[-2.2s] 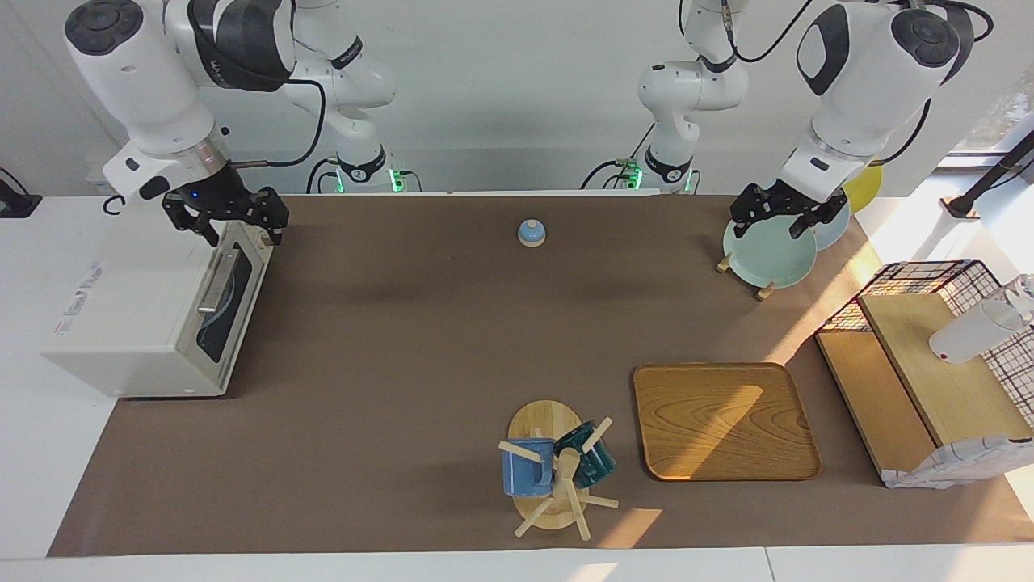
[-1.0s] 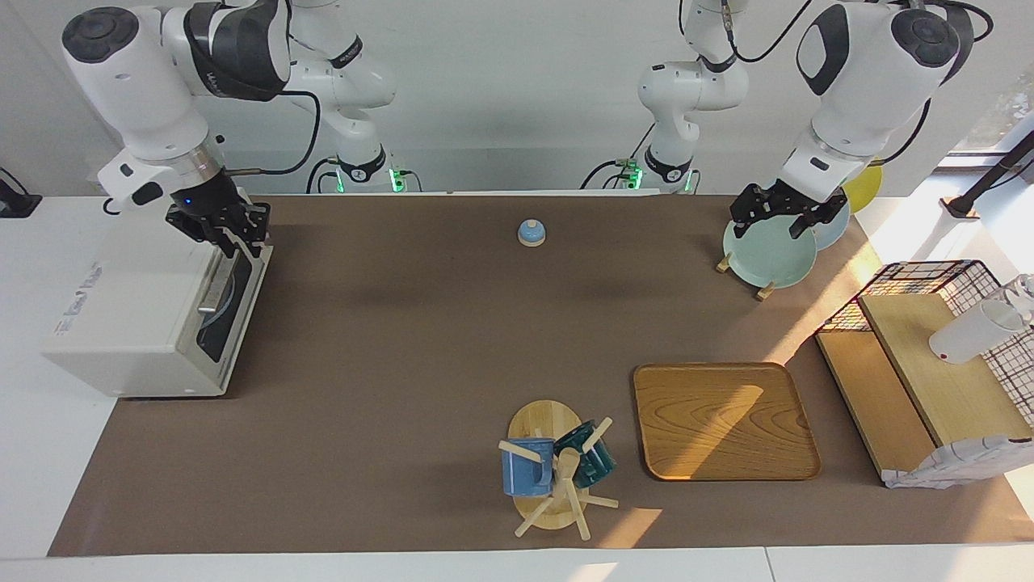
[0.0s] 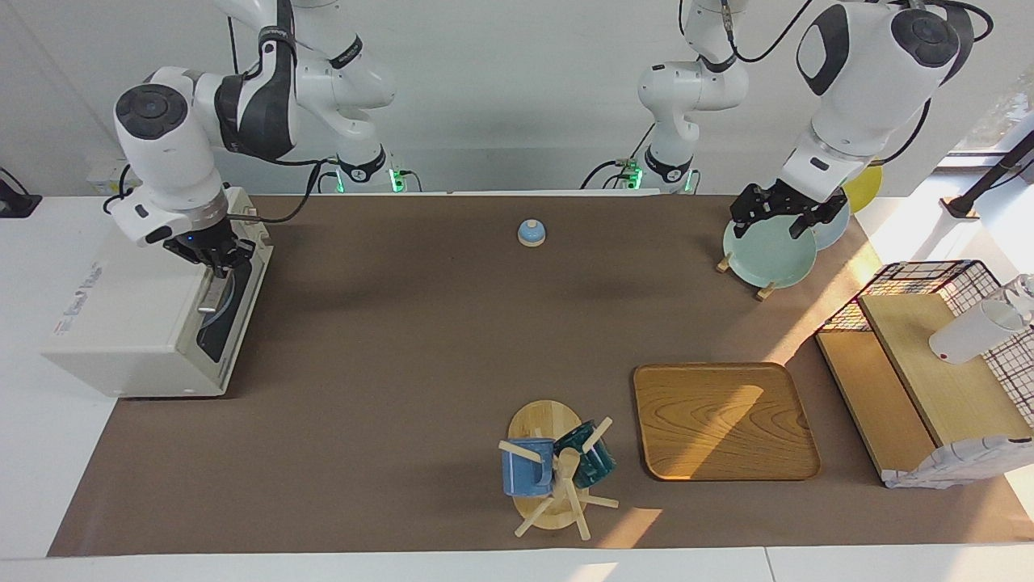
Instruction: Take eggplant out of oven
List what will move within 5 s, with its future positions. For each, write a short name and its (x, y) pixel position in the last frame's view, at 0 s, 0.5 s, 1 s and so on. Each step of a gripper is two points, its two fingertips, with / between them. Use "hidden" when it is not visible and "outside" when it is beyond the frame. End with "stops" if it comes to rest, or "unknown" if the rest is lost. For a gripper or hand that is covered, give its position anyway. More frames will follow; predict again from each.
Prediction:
oven door with glass window: (233, 307) (240, 308) (247, 309) (269, 318) (281, 326) stops
light blue plate: (223, 299) (223, 299) (223, 299) (223, 299) (223, 299) (226, 299) (226, 299) (229, 301) (234, 303) (269, 307) (386, 312)
dark purple eggplant: hidden hidden (199, 296) (213, 294) (224, 294) (228, 294) (228, 294) (228, 294) (233, 297) (269, 302) (385, 307)
robot's right gripper: (221, 274)/(222, 274) (223, 275)/(223, 275) (272, 289)/(273, 289) (317, 318)/(318, 318) (328, 336)/(328, 336) (336, 338)/(338, 338) (283, 303)/(314, 306) (264, 301)/(297, 304) (277, 301)/(286, 302) (342, 297)/(344, 297) (465, 298)/(466, 299)

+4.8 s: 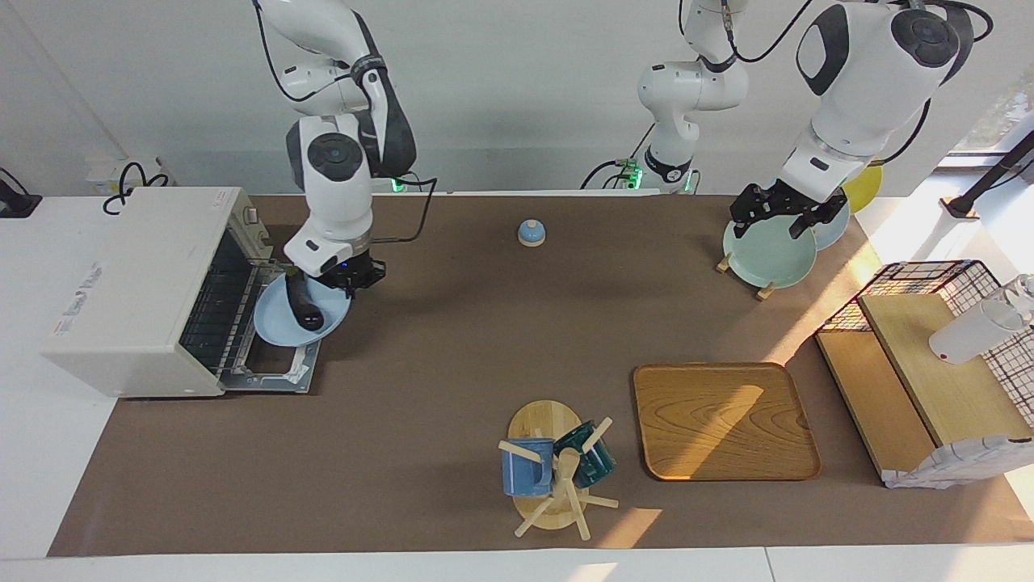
oven door with glass window: (281, 327) (281, 327) (281, 327) (281, 327) (281, 327) (281, 327) (281, 327) (265, 319) (249, 311) (236, 308) (233, 307)
light blue plate: (302, 307) (471, 316) (504, 318) (536, 314) stops
dark purple eggplant: (302, 301) (470, 313) (501, 315) (521, 312) (528, 317) stops
robot's left gripper: (741, 234)/(793, 234) (741, 234)/(793, 234) (741, 234)/(793, 234) (741, 234)/(793, 233) (743, 236)/(795, 236) (703, 245)/(755, 250) (595, 291)/(643, 303) (537, 318)/(579, 333) (528, 318)/(567, 335) (521, 315)/(560, 333) (528, 321)/(552, 331)
robot's right gripper: (396, 292)/(397, 292) (524, 313)/(525, 313) (566, 315)/(567, 315) (571, 322)/(588, 323) (508, 330)/(520, 331) (369, 338)/(370, 338) (336, 334)/(336, 334) (323, 331)/(323, 331) (268, 294)/(269, 294) (221, 277)/(223, 277) (214, 247)/(240, 249)

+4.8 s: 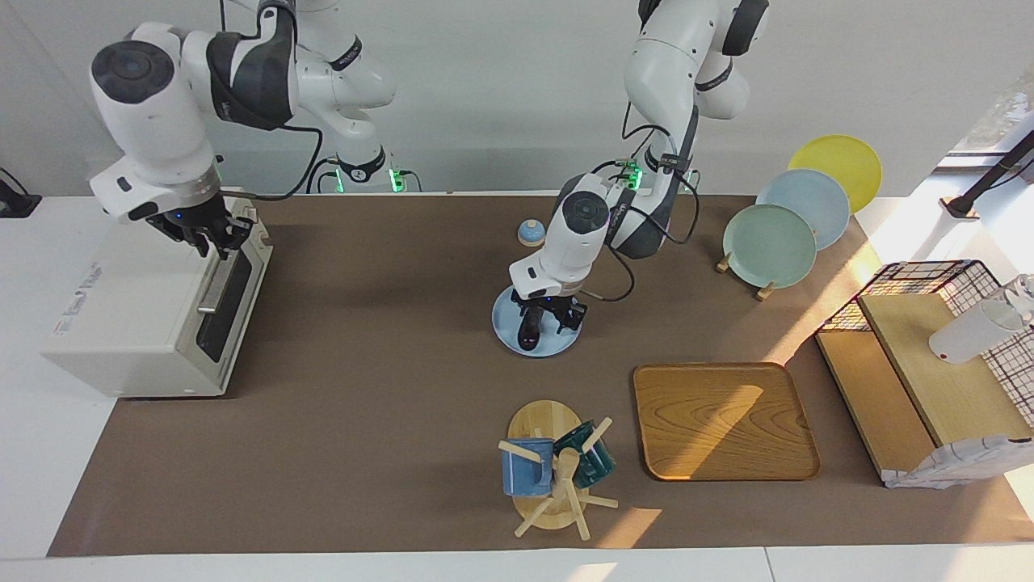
dark purple eggplant: (532, 318) (536, 322) (593, 336) (645, 350) (687, 373) (713, 397) stops
robot's left gripper: (524, 317)/(557, 332) (532, 323)/(545, 329) (564, 323)/(578, 329) (649, 350)/(664, 353) (693, 383)/(707, 383) (703, 399)/(717, 397) (704, 401)/(718, 400) (703, 402)/(723, 400) (709, 394)/(752, 391) (764, 320)/(813, 316) (775, 222)/(826, 219)
robot's right gripper: (206, 249)/(225, 251) (209, 250)/(259, 250) (216, 249)/(275, 245) (214, 243)/(274, 241) (214, 245)/(274, 242) (222, 246)/(280, 243) stops

